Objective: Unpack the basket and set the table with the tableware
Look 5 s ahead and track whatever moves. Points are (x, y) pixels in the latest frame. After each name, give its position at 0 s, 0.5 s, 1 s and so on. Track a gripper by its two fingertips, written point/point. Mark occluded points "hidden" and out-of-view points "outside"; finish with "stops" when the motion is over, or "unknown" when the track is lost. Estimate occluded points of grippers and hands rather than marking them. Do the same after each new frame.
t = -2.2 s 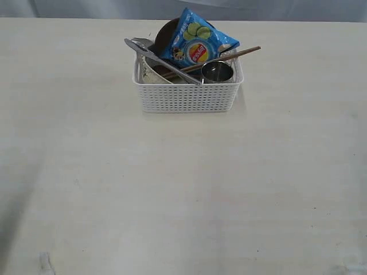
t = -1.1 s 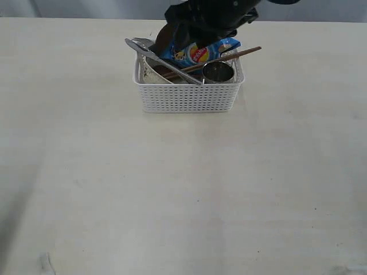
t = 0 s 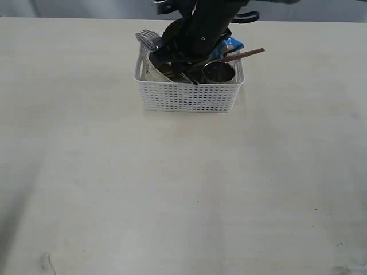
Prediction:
steel table knife: (166, 60) (167, 52) (168, 44) (183, 67) (188, 122) (178, 170) (169, 181) (167, 180) (164, 179) stops
robot's right gripper: (173, 73)/(179, 71) (174, 69)/(179, 67) (174, 53)/(180, 50) (177, 68)/(184, 66) (188, 161)/(196, 160) (179, 197)/(186, 199) (166, 196)/(172, 198) (155, 191)/(174, 198) (155, 157)/(176, 162) (166, 24)/(189, 28) (165, 76)/(183, 71)

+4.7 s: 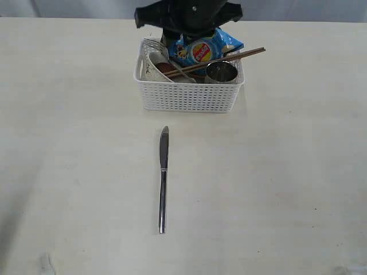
steel fork: (169, 60) (170, 60) (171, 60) (174, 59) (177, 51) (183, 49) (191, 111) (187, 174) (182, 175) (177, 177) (174, 180)
robot's right gripper: (162, 44)/(183, 42) (164, 75)/(182, 69) (167, 75)/(183, 67) (173, 70)/(174, 70) (169, 45)/(170, 44) (166, 6)/(167, 6) (184, 107)/(185, 107) (170, 166)/(171, 166) (166, 172)/(166, 172) (168, 174)/(169, 174) (157, 171)/(180, 173)

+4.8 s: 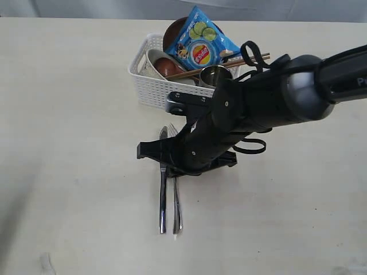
white ceramic bowl: (167, 72) (167, 72) (167, 72) (167, 72) (167, 72) (173, 73) (161, 65) (144, 55) (127, 47) (112, 39) (111, 32)
steel cup: (216, 82) (216, 82) hidden (216, 82) (216, 82) (217, 82) (213, 82) (207, 82) stops
white plastic basket: (185, 78) (185, 78) (185, 78) (185, 78) (185, 78) (186, 78) (182, 77) (178, 77) stops
blue chip bag: (202, 44) (202, 44) (202, 44) (202, 44) (202, 44) (212, 44) (206, 46) (196, 48) (185, 54) stops
wooden chopstick: (218, 65) (218, 65) hidden (218, 65) (218, 65) (224, 65) (217, 64) (206, 62) (204, 60) (199, 61) (189, 69)
wooden chopstick: (218, 68) (218, 68) hidden (218, 68) (218, 68) (224, 68) (216, 66) (204, 65) (202, 63) (207, 67) (206, 68)
robot's right gripper: (168, 174)/(171, 174) (160, 163)/(185, 164) (160, 157)/(179, 154) (151, 46)/(174, 40) (136, 63)/(161, 60) (145, 76)/(150, 75) (131, 57)/(133, 56) (114, 51)/(116, 51) (97, 40)/(100, 39) (83, 28)/(86, 28) (71, 14)/(74, 14)

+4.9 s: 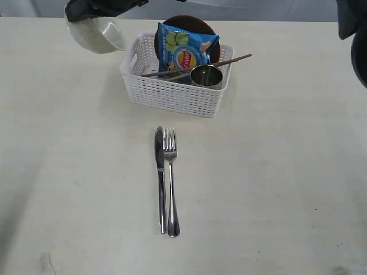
white ceramic bowl: (96, 33) (172, 30) (199, 75) (226, 119) (243, 153) (238, 158) stops
steel cup: (206, 82) (206, 82) (206, 82) (206, 82) (206, 82) (206, 82) hidden (206, 82) (200, 82) (177, 81) (175, 81)
brown round plate: (188, 45) (188, 45) (188, 45) (188, 45) (188, 45) (188, 45) (188, 45) (188, 45) (182, 44) (159, 43) (156, 43)
white plastic basket: (177, 77) (177, 77) (177, 77) (177, 77) (177, 77) (177, 77) (177, 77) (177, 77) (171, 77) (148, 76) (145, 75)
blue chip bag: (185, 54) (185, 54) (185, 54) (185, 54) (185, 54) (185, 54) (185, 54) (185, 54) (179, 54) (154, 53) (151, 53)
wooden chopstick: (189, 69) (189, 69) (189, 69) (189, 69) (189, 69) (189, 69) (189, 69) (189, 69) (184, 69) (162, 68) (160, 67)
wooden chopstick: (206, 68) (206, 68) (206, 68) (206, 68) (206, 68) (206, 68) hidden (206, 68) (200, 68) (176, 67) (173, 67)
robot's right gripper: (68, 16)/(70, 16) (137, 35)/(139, 33) (206, 101)/(208, 100) (201, 147)/(203, 146) (218, 175)/(219, 173) (209, 181)/(224, 165) (191, 140)/(215, 124) (228, 23)/(254, 23) (210, 61)/(228, 64) (180, 54)/(198, 58) (187, 27)/(205, 29)

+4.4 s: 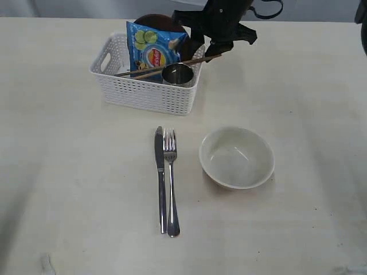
steel cup: (178, 81) (175, 81) (173, 80) (170, 80) (169, 80) (156, 80) (143, 32) (203, 34) (214, 65) (184, 72) (180, 76)
brown round plate: (160, 43) (157, 43) (153, 43) (150, 42) (151, 43) (152, 45) (153, 46) (153, 46) (146, 45) (131, 43) (124, 42)
white plastic basket: (149, 76) (146, 75) (143, 75) (140, 74) (142, 75) (139, 78) (138, 78) (138, 78) (128, 76) (112, 72) (106, 71)
blue chip bag: (155, 53) (152, 53) (149, 53) (146, 53) (147, 53) (146, 56) (147, 56) (147, 57) (139, 55) (123, 52) (116, 51)
wooden chopstick: (163, 68) (161, 67) (158, 67) (156, 67) (158, 67) (155, 70) (154, 70) (154, 70) (143, 73) (124, 72) (118, 70)
wooden chopstick: (176, 67) (174, 67) (171, 66) (169, 66) (170, 66) (167, 70) (166, 70) (166, 70) (153, 76) (132, 78) (123, 76)
brown wooden spoon: hidden hidden hidden hidden hidden (150, 88) (150, 88) (150, 88) (138, 85) (117, 81) (109, 79)
robot's right gripper: (185, 57)/(203, 60) (187, 38)/(206, 40) (165, 62)/(182, 56) (170, 71)/(187, 65) (166, 81)/(181, 76) (162, 76)/(164, 75) (130, 37)/(132, 36) outside (216, 73)/(218, 73) (183, 67)/(185, 67) (196, 65)/(198, 64)

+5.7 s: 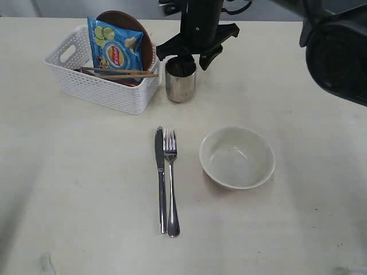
brown round plate: (124, 42) (124, 42) (124, 42) (124, 42) (124, 42) (124, 42) (124, 42) (128, 33) (131, 23) (135, 13) (178, 16)
blue chip bag: (116, 51) (116, 51) (116, 51) (116, 51) (116, 51) (116, 51) (116, 51) (114, 53) (111, 54) (108, 56) (113, 59)
wooden chopstick: (118, 70) (118, 70) (118, 70) (118, 70) (118, 70) (118, 70) (118, 70) (115, 74) (113, 77) (111, 80) (111, 80)
wooden chopstick: (123, 76) (123, 76) (123, 76) (123, 76) (123, 76) (123, 76) (123, 76) (121, 79) (119, 82) (118, 84) (118, 84)
robot's right gripper: (182, 75)/(200, 69) (189, 44)/(211, 37) (164, 40)/(187, 34) (120, 59)/(139, 49) (114, 73)/(132, 61) (127, 40)/(147, 28) (122, 23)/(141, 14) (130, 39)/(135, 37) (141, 4)/(146, 1) outside outside

